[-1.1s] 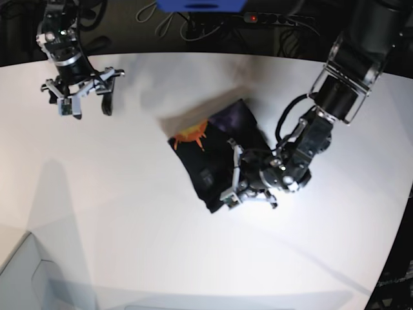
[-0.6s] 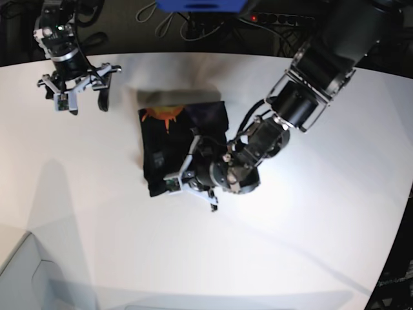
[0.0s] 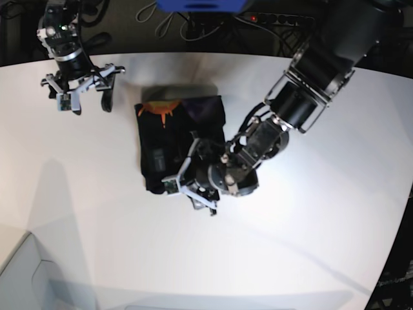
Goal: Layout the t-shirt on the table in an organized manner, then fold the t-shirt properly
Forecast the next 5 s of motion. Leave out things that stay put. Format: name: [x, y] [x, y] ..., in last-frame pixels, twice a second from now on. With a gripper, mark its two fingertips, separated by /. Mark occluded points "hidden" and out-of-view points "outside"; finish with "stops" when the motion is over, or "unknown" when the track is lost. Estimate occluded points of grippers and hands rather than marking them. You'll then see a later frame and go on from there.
black printed t-shirt: [182, 144] [183, 143] [184, 144] [191, 147] [194, 146] [194, 146] [194, 146] [194, 146] [193, 148] [183, 158] [183, 160]
robot's left gripper: [185, 180]/[180, 156] [186, 227]/[176, 195] [286, 204]/[262, 183] [361, 145]/[333, 137] [361, 139]/[334, 131] [361, 124]/[334, 115] [361, 118]/[334, 109] [360, 114]/[333, 106] [359, 108]/[333, 99] [369, 108]/[342, 100] [369, 112]/[347, 106]
robot's right gripper: [109, 112]/[83, 114] [112, 111]/[86, 113] [125, 132]/[99, 134] [161, 126]/[135, 131] [157, 131]/[131, 138] [228, 114]/[227, 115] [215, 98]/[214, 98] [216, 89]/[215, 89] [213, 114]/[212, 114] [187, 121]/[186, 121] [191, 111]/[190, 112]

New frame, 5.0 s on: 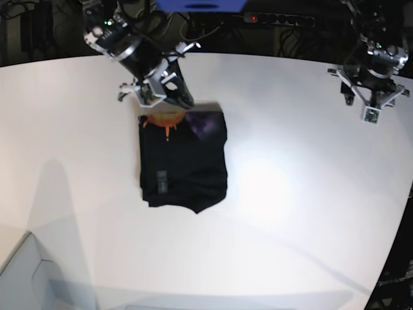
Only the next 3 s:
robot's left gripper: [367, 109]/[348, 104] [341, 58]/[333, 56] [334, 26]/[334, 26] [326, 16]/[326, 16] [300, 19]/[300, 19] [293, 37]/[293, 37] [302, 41]/[302, 41]
robot's right gripper: [191, 107]/[190, 108] [187, 54]/[187, 55] [179, 15]/[178, 16] [168, 1]/[167, 1] [164, 3]/[163, 4] [164, 7]/[163, 8] [136, 1]/[136, 1]

